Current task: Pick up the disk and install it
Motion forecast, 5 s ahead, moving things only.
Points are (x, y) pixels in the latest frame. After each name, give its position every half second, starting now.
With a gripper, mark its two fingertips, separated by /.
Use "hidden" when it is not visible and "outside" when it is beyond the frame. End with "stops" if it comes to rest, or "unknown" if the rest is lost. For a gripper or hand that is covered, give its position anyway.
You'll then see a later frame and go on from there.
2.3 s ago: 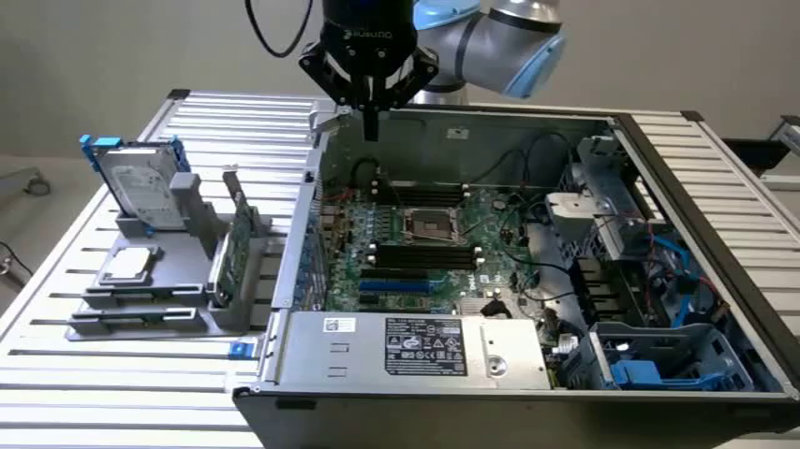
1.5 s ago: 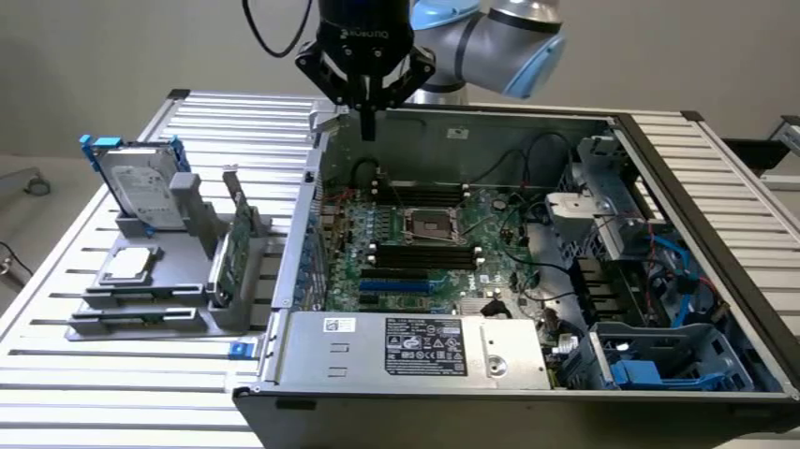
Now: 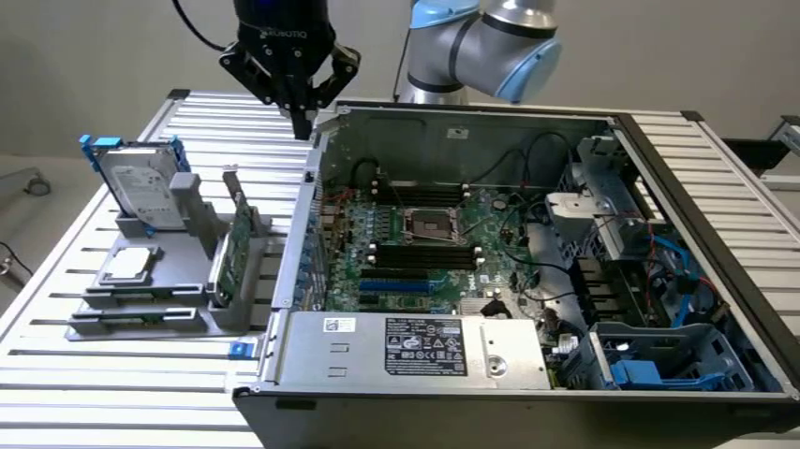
gripper: (305, 134)/(304, 134) (283, 134)/(283, 134) (262, 132)/(262, 132) (242, 129)/(241, 129) (222, 126)/(221, 126) (202, 123)/(202, 123) (183, 119)/(182, 119) (163, 116)/(163, 116) (145, 113)/(145, 113) (132, 110)/(131, 110) (123, 108)/(122, 108)

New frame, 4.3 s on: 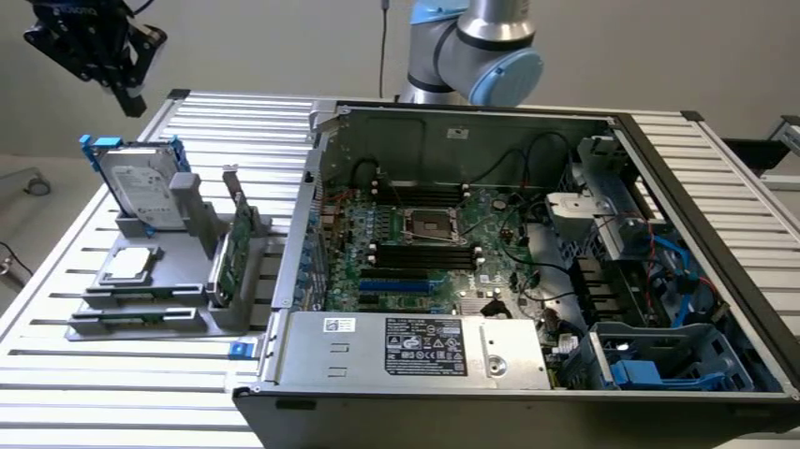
gripper: (137, 111)/(136, 111) (126, 109)/(126, 109) (118, 106)/(117, 106) (111, 104)/(110, 104) (109, 102)/(108, 102) (107, 101)/(106, 101) stops

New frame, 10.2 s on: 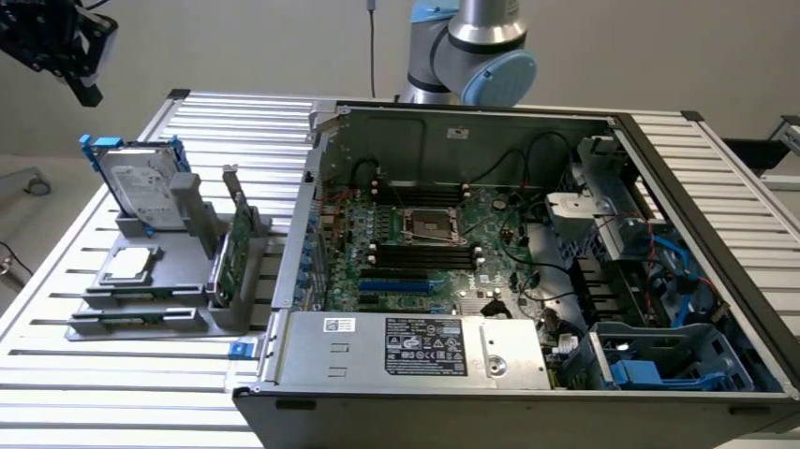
gripper: (93, 101)/(92, 101) (92, 101)/(91, 101) (92, 102)/(91, 102) (92, 103)/(91, 103) (92, 106)/(92, 106) (94, 110)/(93, 110) (95, 112)/(94, 113) stops

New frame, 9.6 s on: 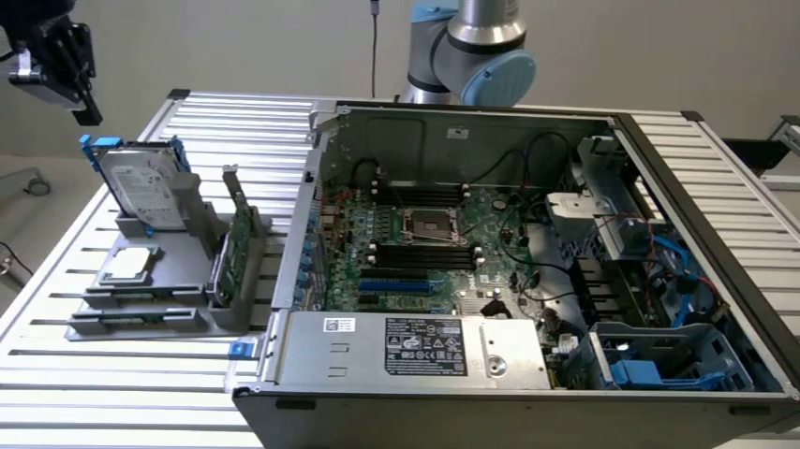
gripper: (91, 121)/(91, 122) (93, 121)/(92, 122) (94, 118)/(91, 125) (97, 113)/(89, 131) (101, 115)/(91, 137) (104, 121)/(94, 143) (108, 124)/(98, 146) (111, 130)/(100, 152) (114, 135)/(103, 157) (118, 141)/(106, 163) (121, 146)/(109, 168)

